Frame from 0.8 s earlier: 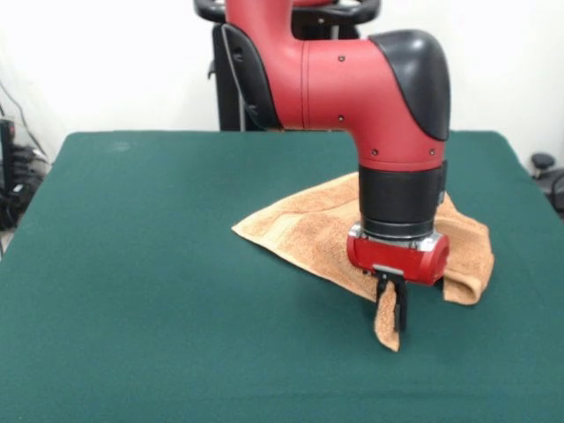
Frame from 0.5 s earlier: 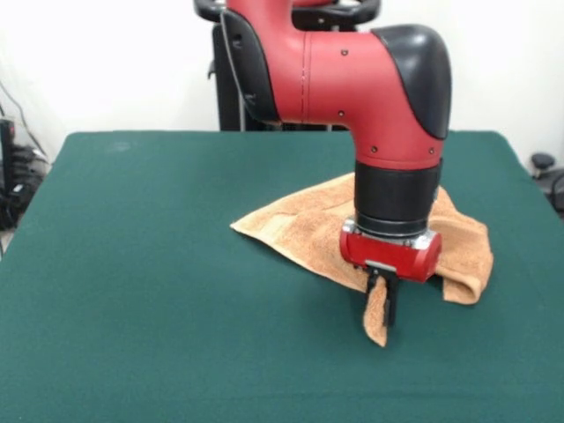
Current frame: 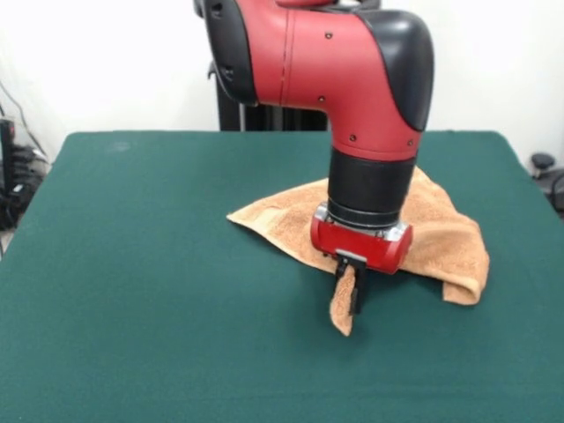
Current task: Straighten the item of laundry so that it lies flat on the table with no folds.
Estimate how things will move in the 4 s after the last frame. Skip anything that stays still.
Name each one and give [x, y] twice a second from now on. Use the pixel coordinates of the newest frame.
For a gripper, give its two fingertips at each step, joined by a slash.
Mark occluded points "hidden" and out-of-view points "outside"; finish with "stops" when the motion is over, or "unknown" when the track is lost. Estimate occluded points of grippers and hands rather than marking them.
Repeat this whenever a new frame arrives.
orange towel: [375, 227] [370, 228] [354, 235] [342, 240] [340, 241] [339, 245] [337, 253] stops
gripper: [348, 313]/[348, 313] [342, 311]/[342, 311] [283, 308]/[283, 308] [259, 302]/[259, 302] [256, 301]/[256, 301] [260, 303]/[252, 299] [272, 311]/[240, 296] [271, 304]/[239, 290] [249, 260]/[216, 245]

